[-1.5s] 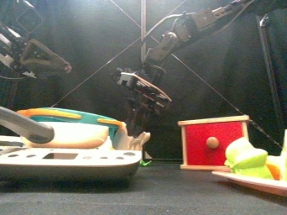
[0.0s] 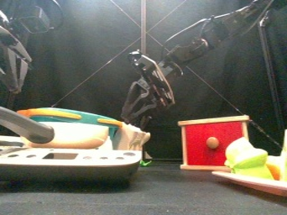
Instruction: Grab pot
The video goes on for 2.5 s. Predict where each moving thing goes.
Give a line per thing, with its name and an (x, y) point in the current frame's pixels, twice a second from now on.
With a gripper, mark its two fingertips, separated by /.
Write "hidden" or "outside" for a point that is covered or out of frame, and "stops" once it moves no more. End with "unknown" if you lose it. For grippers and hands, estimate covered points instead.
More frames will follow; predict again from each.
left gripper: (15, 93)/(19, 92) (11, 109)/(15, 107) (6, 118)/(11, 116) (3, 127)/(8, 126) (2, 134)/(7, 132) (2, 137)/(7, 135)
right gripper: (124, 123)/(142, 130) (123, 122)/(141, 130) (125, 122)/(141, 130) (127, 123)/(139, 130) (128, 124)/(135, 129) (130, 126)/(134, 129)

